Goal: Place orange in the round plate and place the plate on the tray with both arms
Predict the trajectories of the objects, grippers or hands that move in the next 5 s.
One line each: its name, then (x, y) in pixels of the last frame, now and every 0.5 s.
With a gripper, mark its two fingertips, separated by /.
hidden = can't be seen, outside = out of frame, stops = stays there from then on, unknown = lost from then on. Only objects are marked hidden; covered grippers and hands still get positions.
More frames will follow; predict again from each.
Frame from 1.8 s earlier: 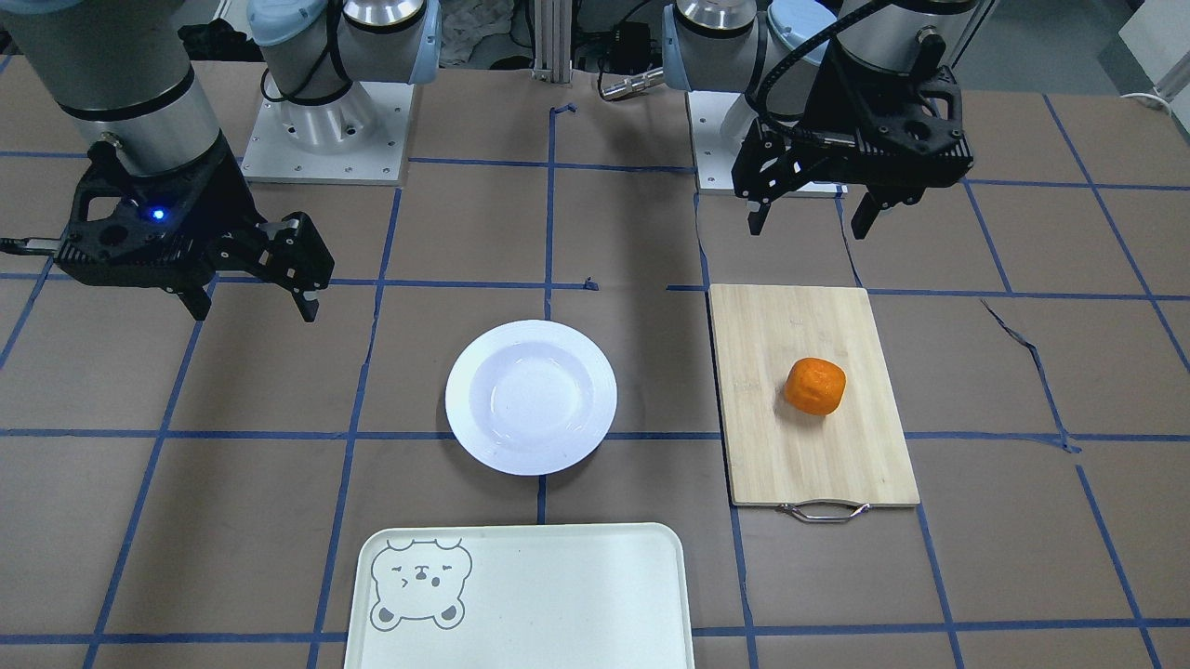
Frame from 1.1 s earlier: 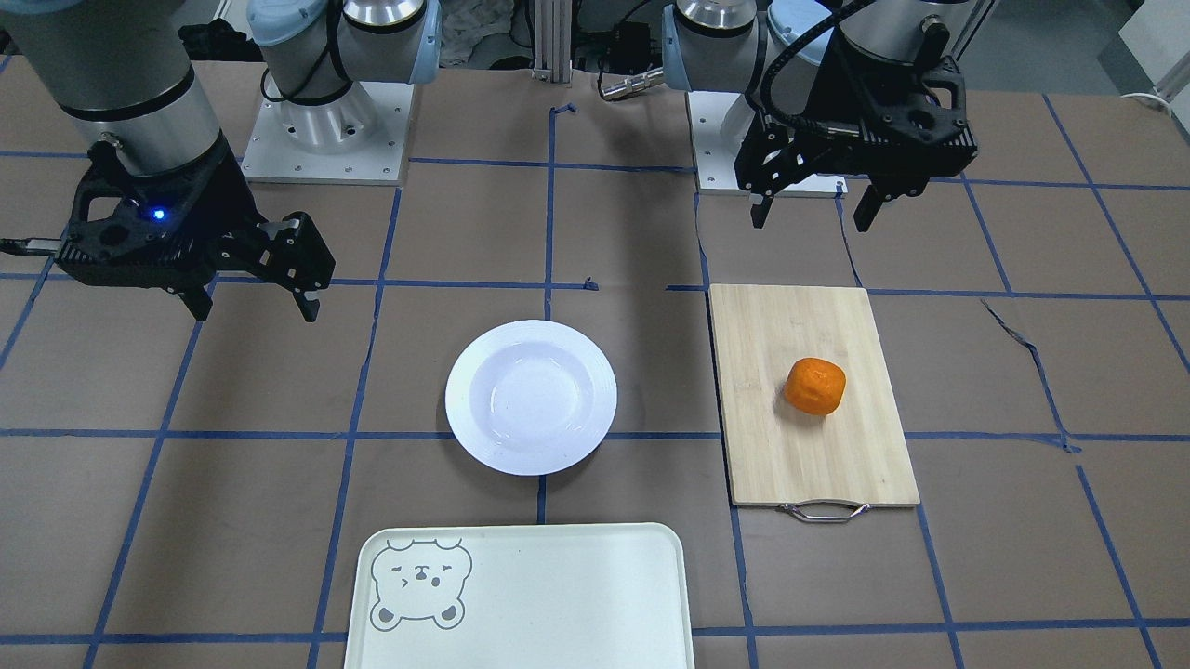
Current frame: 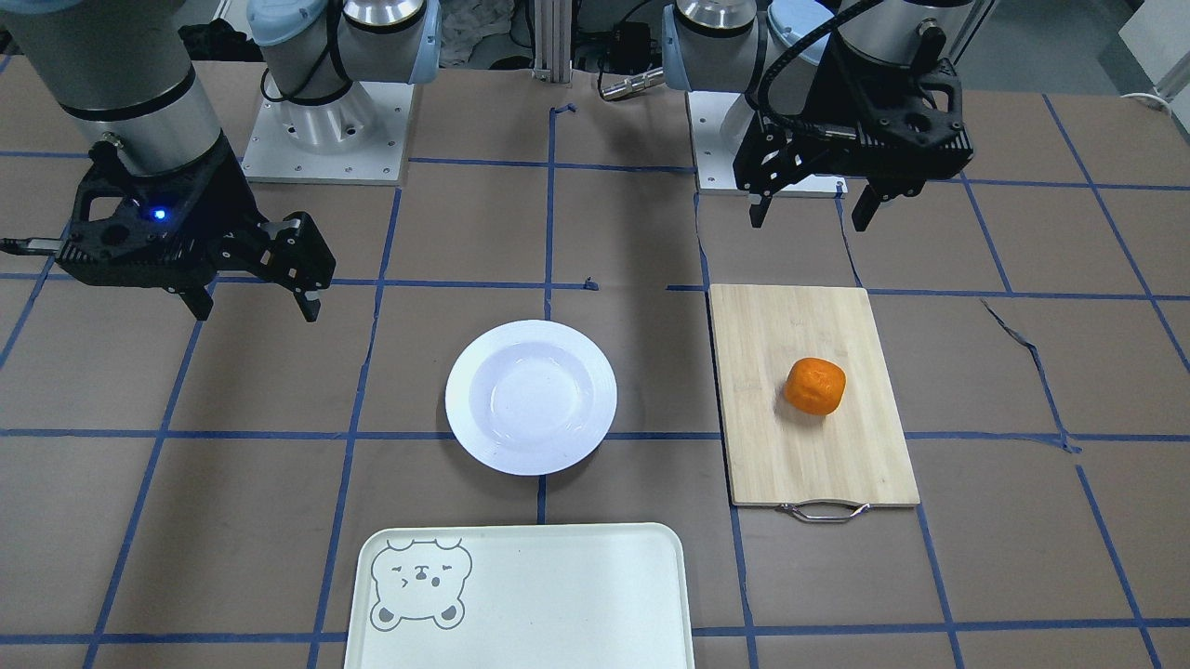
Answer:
orange: (814, 387) (814, 387) (814, 387) (814, 387) (810, 391) (805, 397) (806, 406) (810, 413) (816, 419) (822, 424) (805, 420)
robot's left gripper: (853, 222)/(760, 219) (850, 263)/(765, 262) (842, 337)/(767, 326) (848, 367)/(780, 350) (839, 373)/(777, 355) (841, 376)/(778, 357) (844, 386)/(779, 368) (852, 407)/(786, 391) (859, 420)/(795, 406) (875, 422)/(812, 410) (847, 417)/(788, 407)

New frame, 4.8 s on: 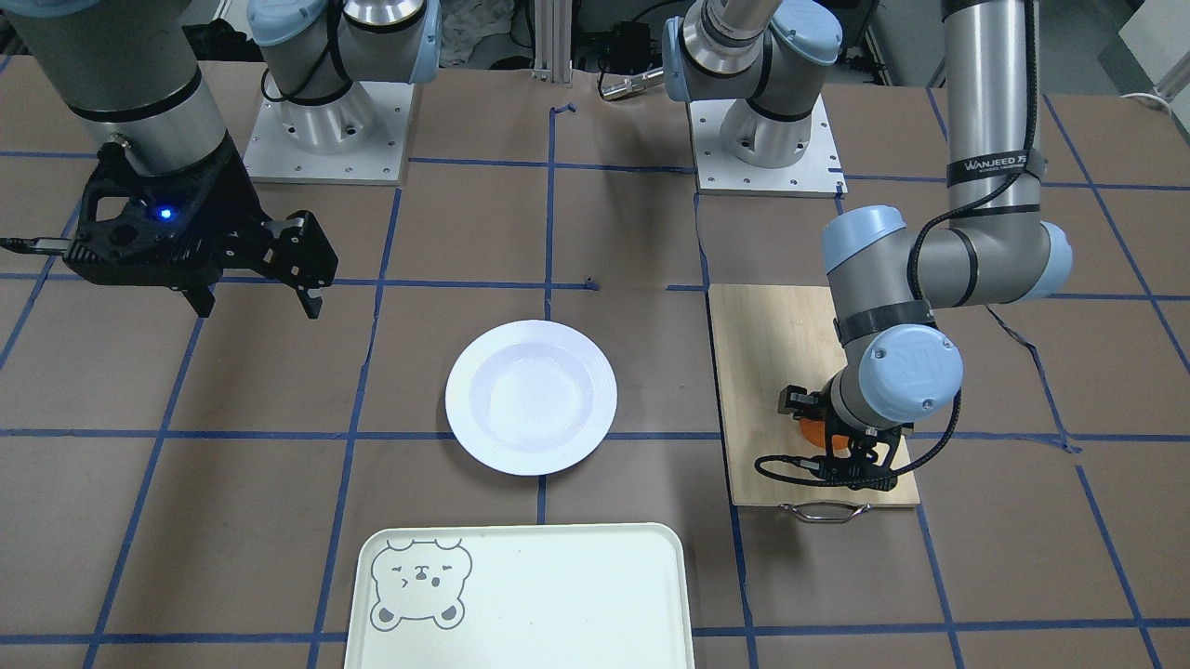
orange: (826, 427) (778, 410) (727, 394) (636, 391) (545, 388) (511, 391) (510, 399) (515, 391) (520, 384) stops
robot's left gripper: (864, 421)/(802, 411) (828, 408)/(769, 398) (756, 389)/(698, 380) (610, 378)/(551, 378) (562, 384)/(495, 385) (589, 381)/(518, 380) (697, 327)/(620, 327) (746, 239)/(660, 237) (767, 200)/(678, 196) (837, 199)/(745, 198) (867, 210)/(774, 204)
robot's right gripper: (313, 311)/(214, 310) (313, 311)/(214, 310) (313, 311)/(214, 310) (317, 307)/(220, 306) (318, 307)/(221, 306) (317, 309)/(220, 308) (338, 331)/(246, 333) (405, 381)/(333, 388) (451, 381)/(393, 389) (476, 382)/(424, 390) (483, 382)/(432, 390)

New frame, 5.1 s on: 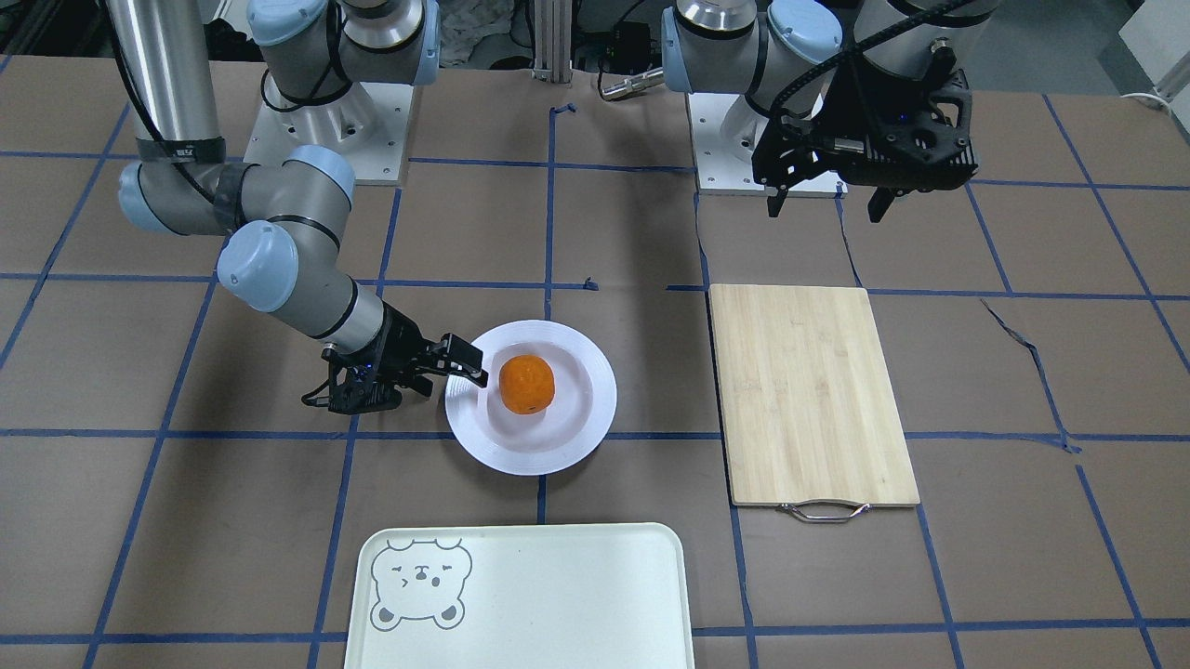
orange: (526, 383) (531, 385) (530, 384) (528, 383) (522, 434) (516, 487) (524, 534) (543, 577) (561, 616) (544, 612) (527, 614)
white round plate: (532, 396) (532, 396) (530, 396) (528, 396) (519, 450) (510, 506) (510, 548) (518, 580) (526, 610) stops
robot's right gripper: (485, 382)/(434, 390) (500, 381)/(449, 389) (498, 384)/(457, 391) (490, 389)/(470, 392) (480, 402)/(475, 403) (460, 457)/(456, 457) (462, 577)/(458, 577) (472, 607)/(465, 606) (447, 631)/(404, 622) (371, 568)/(291, 554) (329, 392)/(230, 391)

